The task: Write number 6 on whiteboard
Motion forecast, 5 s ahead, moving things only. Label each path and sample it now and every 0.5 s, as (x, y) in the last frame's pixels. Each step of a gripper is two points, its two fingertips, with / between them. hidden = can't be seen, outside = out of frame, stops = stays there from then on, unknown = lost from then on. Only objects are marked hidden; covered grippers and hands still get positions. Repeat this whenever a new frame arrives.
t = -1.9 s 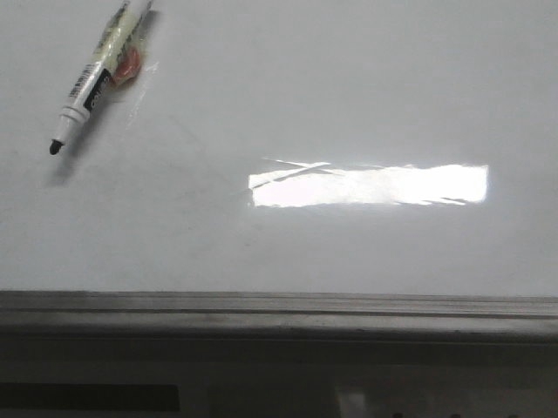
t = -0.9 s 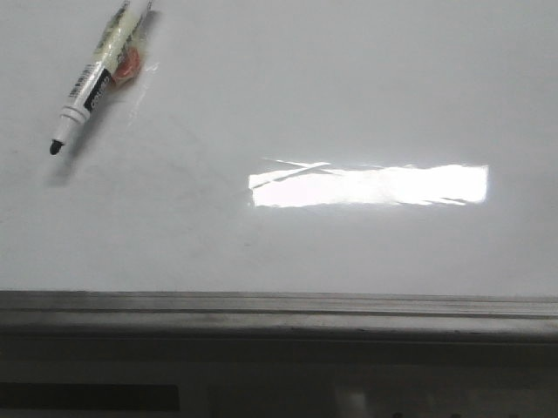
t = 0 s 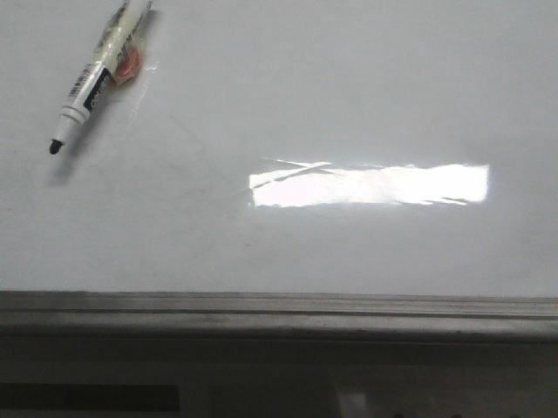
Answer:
white marker with taped red magnet: (106, 64) (106, 64) (106, 64) (106, 64) (106, 64) (106, 64) (108, 63) (118, 62) (138, 66) (161, 75) (187, 92)
left gripper: outside outside outside outside outside outside (74, 84)/(40, 60) (124, 126)/(95, 99) (109, 155)/(82, 119) (92, 167)/(68, 123) (75, 152)/(53, 105)
right gripper: outside outside outside outside outside outside outside outside outside (317, 63)/(283, 5) (283, 52)/(271, 18)

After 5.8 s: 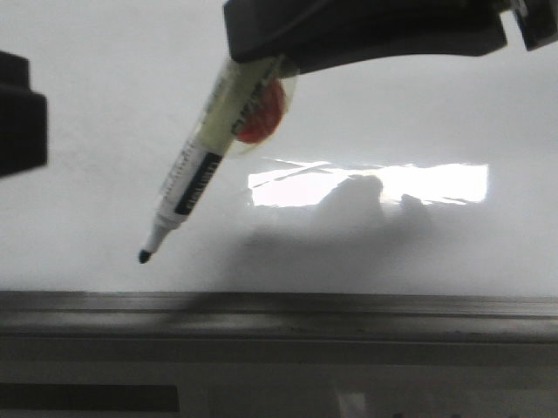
white marker with taped red magnet: (229, 120) (260, 50) (235, 38) (205, 56) (184, 51) (139, 67) (124, 91) (96, 125) (56, 131) (44, 131) (39, 124)
left gripper: (46, 129)/(29, 77) outside outside outside outside (139, 168)/(109, 129) (123, 172)/(96, 153) (101, 187)/(74, 179) (73, 181)/(48, 176) (91, 153)/(52, 138) (85, 146)/(46, 132)
right gripper: (229, 33)/(253, 39) outside (214, 3)/(240, 9) (204, 2)/(230, 5) (181, 0)/(208, 0) (124, 0)/(157, 0) (163, 12)/(138, 4) (227, 24)/(105, 0) (227, 28)/(107, 2) (225, 29)/(106, 1) (221, 26)/(111, 1)

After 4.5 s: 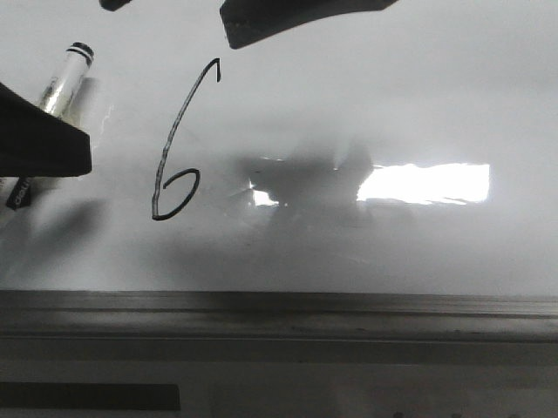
white marker with taped red magnet: (44, 131) (39, 124) (35, 117) (29, 114) (24, 125) (19, 137) stops
left gripper: (91, 153)/(52, 138) (85, 146)/(46, 132) (79, 140)/(40, 126) (73, 148)/(32, 136) (64, 219)/(17, 205) (54, 289)/(3, 274) outside outside outside outside outside
right gripper: (225, 29)/(106, 1) (221, 26)/(111, 1) (216, 23)/(117, 0) (213, 20)/(122, 0) outside outside outside outside outside outside outside

